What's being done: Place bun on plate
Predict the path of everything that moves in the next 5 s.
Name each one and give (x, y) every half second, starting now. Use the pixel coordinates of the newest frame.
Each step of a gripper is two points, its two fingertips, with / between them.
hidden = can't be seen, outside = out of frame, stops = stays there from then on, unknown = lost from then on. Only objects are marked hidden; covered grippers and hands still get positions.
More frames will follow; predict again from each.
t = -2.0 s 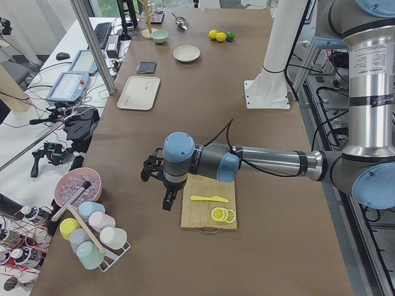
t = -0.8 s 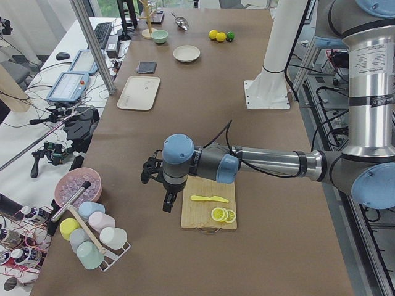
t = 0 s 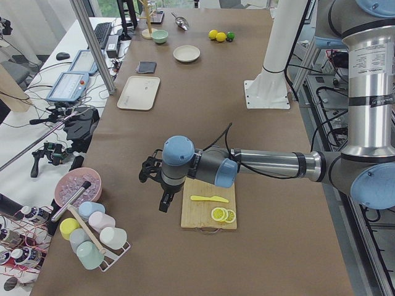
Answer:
robot's right gripper: (197, 5)/(199, 0) (197, 5)/(199, 0) (197, 5)/(199, 0) (195, 4)/outside (194, 5)/outside (190, 6)/(192, 1) (189, 16)/(189, 11) (188, 31)/(188, 26) (189, 46)/(190, 41) (190, 49)/(190, 44) (190, 48)/(190, 47)

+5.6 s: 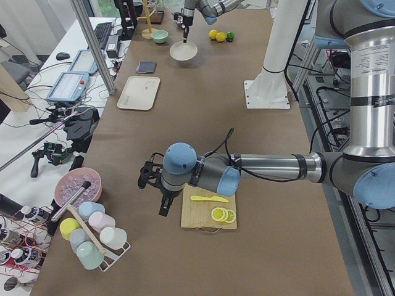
round cream plate: (183, 51) (184, 63) (185, 76) (185, 85) (186, 88) (188, 91) stops
robot's left gripper: (164, 210)/(171, 188) (163, 211)/(170, 189) (163, 211)/(170, 189) (164, 213)/(171, 191) (164, 214)/(171, 191) (164, 213)/(171, 191) (164, 213)/(171, 190) (162, 197)/(168, 176) (169, 176)/(172, 158) (182, 169)/(183, 153) (190, 170)/(192, 154)
robot's right gripper: (184, 42)/(185, 42) (179, 50)/(179, 49) (182, 69)/(182, 69) (185, 79)/(185, 79) (186, 83)/(186, 83) (188, 84)/(188, 83) (185, 79)/(186, 74) (178, 62)/(179, 57) (177, 47)/(177, 42) (181, 39)/(180, 34) (181, 38)/(181, 33)

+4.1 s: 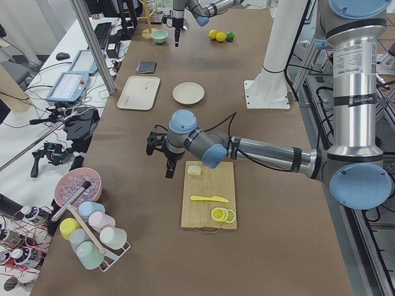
small pale bun: (194, 170) (194, 170) (194, 170) (194, 170) (194, 170) (193, 167) (191, 165) (185, 156) (181, 136) (185, 112) (190, 89)
robot's left gripper: (170, 174)/(173, 156) (183, 169)/(185, 152) (191, 170)/(193, 155) (194, 174)/(196, 159) (194, 178)/(196, 164) (195, 175)/(195, 169) (194, 171)/(194, 168) (187, 159)/(187, 156) (174, 126)/(174, 123) (185, 100)/(185, 98) (191, 89)/(190, 87)
robot's right gripper: (177, 45)/(177, 40) (181, 39)/(181, 34) (181, 38)/(181, 33) stops

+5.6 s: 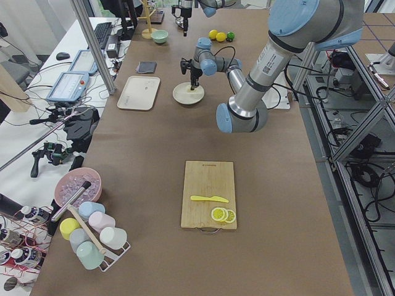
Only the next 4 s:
robot's left gripper: (192, 92)/(192, 90) (192, 94)/(191, 92) (191, 94)/(189, 84) (185, 92)/(183, 81) (178, 95)/(176, 83) (170, 113)/(171, 100) (158, 152)/(163, 136) (151, 205)/(157, 185) (155, 216)/(160, 194)
robot's right gripper: (185, 36)/(185, 32) (185, 36)/(185, 32) (185, 36)/(185, 32) (183, 34)/(183, 30) (182, 37)/(182, 31) (180, 22)/(180, 16) (184, 5)/outside outside outside

